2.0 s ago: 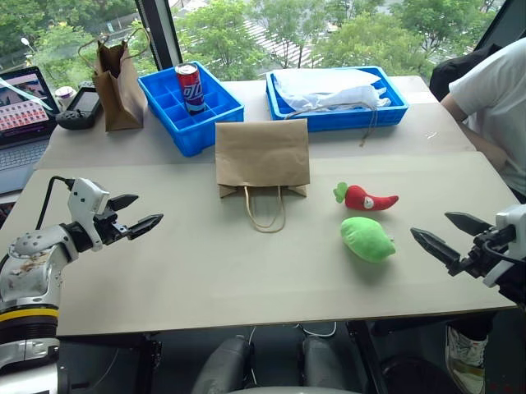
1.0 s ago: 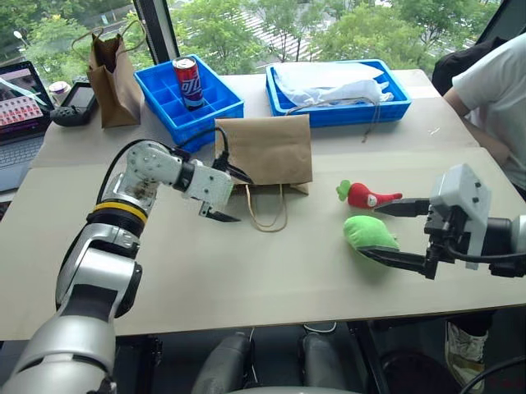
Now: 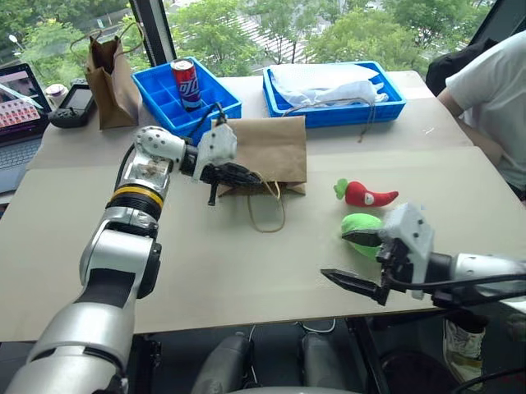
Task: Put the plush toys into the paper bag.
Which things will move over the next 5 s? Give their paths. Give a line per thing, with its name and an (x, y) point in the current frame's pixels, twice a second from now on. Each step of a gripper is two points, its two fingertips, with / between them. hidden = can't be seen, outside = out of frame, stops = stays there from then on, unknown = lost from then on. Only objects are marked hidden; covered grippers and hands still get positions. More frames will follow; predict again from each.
brown paper bag: (259, 157) (258, 173) (260, 185) (246, 187) (244, 179) (254, 168) (253, 176) (252, 181) (253, 186) (248, 187) (248, 186)
green plush fruit: (367, 236) (364, 234) (360, 231) (355, 230) (356, 230) (360, 232) (349, 210) (314, 200) (272, 193) stops
red plush chili pepper: (364, 194) (361, 193) (356, 191) (351, 191) (352, 191) (356, 191) hidden (352, 190) stops
left gripper: (262, 182)/(261, 178) (267, 186)/(266, 183) (281, 188)/(280, 185) (262, 152)/(261, 149) (251, 130)/(249, 127) (265, 136)/(263, 134) (276, 146)/(274, 143) (287, 154)/(285, 151) (286, 168)/(284, 166) (284, 163)/(282, 160) (284, 158)/(283, 156)
right gripper: (321, 271)/(341, 236) (285, 241)/(299, 221) (269, 213)/(273, 208) (266, 214)/(270, 210) (269, 214)/(274, 209) (310, 198)/(321, 181) (322, 196)/(333, 181) (306, 203)/(314, 190) (257, 196)/(270, 185) (263, 192)/(299, 175) (334, 203)/(362, 178)

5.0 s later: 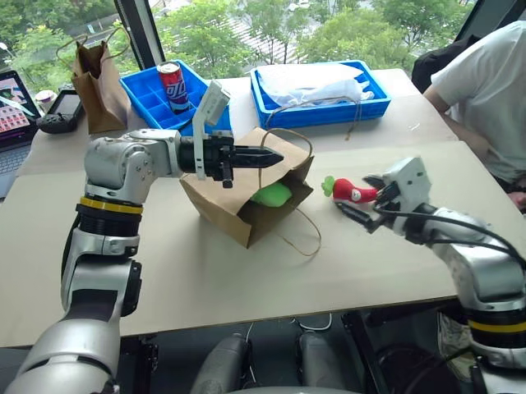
brown paper bag: (248, 186) (248, 185) (249, 185) (250, 184) (249, 183) (248, 182) (249, 181) (250, 179) (260, 185) (276, 192) (271, 189)
green plush fruit: (270, 194) (270, 192) (270, 192) (268, 192) (266, 191) (263, 190) (262, 190) (262, 183) (262, 169) hidden hidden
red plush chili pepper: (352, 190) (345, 187) (349, 181) (320, 191) (282, 198) (245, 205) (247, 205) hidden (262, 188) hidden hidden
left gripper: (284, 158)/(283, 156) (288, 159)/(287, 157) (283, 158)/(281, 154) (286, 156)/(284, 153) (286, 156)/(284, 154) (286, 157)/(284, 154) (288, 157)/(286, 154) (300, 137)/(297, 135) (303, 114)/(301, 112) (299, 113)/(297, 110) (280, 125)/(275, 120)
right gripper: (334, 203)/(362, 178) (348, 200)/(362, 189) (358, 196)/(362, 191) (328, 205)/(340, 193) (286, 210)/(307, 188) (245, 215)/(275, 184) (274, 246)/(292, 222) (280, 234)/(286, 227) (271, 177)/(275, 173) (274, 156)/(277, 152) (267, 174)/(273, 164)

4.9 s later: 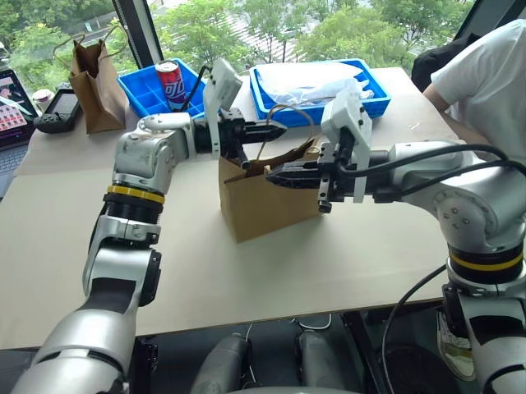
brown paper bag: (271, 190) (272, 186) (275, 185) (278, 185) (285, 182) (292, 178) (292, 176) (292, 176) (287, 176) (281, 176) (281, 175)
left gripper: (288, 130)/(285, 126) (251, 104)/(236, 92) (216, 144)/(202, 123) (217, 187)/(208, 163) (241, 196)/(231, 171) (253, 191)/(243, 166) (255, 177)/(245, 153) (264, 162)/(255, 139) (270, 168)/(258, 145) (277, 175)/(262, 150) (265, 173)/(261, 170)
right gripper: (265, 178)/(269, 173) (274, 159)/(292, 129) (308, 187)/(320, 154) (298, 206)/(301, 193) (266, 191)/(270, 188) (263, 183)/(267, 180) (274, 181)/(278, 179) (285, 175)/(289, 172) (280, 174)/(285, 171) (276, 173)/(280, 170) (275, 172)/(279, 169)

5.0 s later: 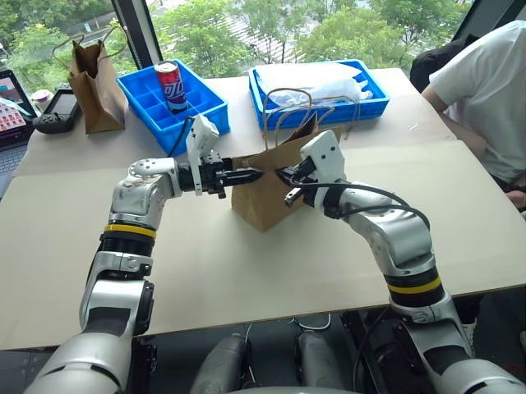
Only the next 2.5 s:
brown paper bag: (281, 175) (296, 167) (280, 199) (277, 200) (273, 201) (272, 201)
left gripper: (265, 173)/(261, 170) (263, 154)/(260, 151) (246, 181)/(242, 177) (212, 186)/(200, 177) (179, 192)/(158, 177) (171, 200)/(145, 185)
right gripper: (275, 172)/(279, 169) (319, 201)/(323, 198) (389, 224)/(394, 222) (383, 212)/(388, 210) (378, 201)/(383, 198) (377, 201)/(382, 199)

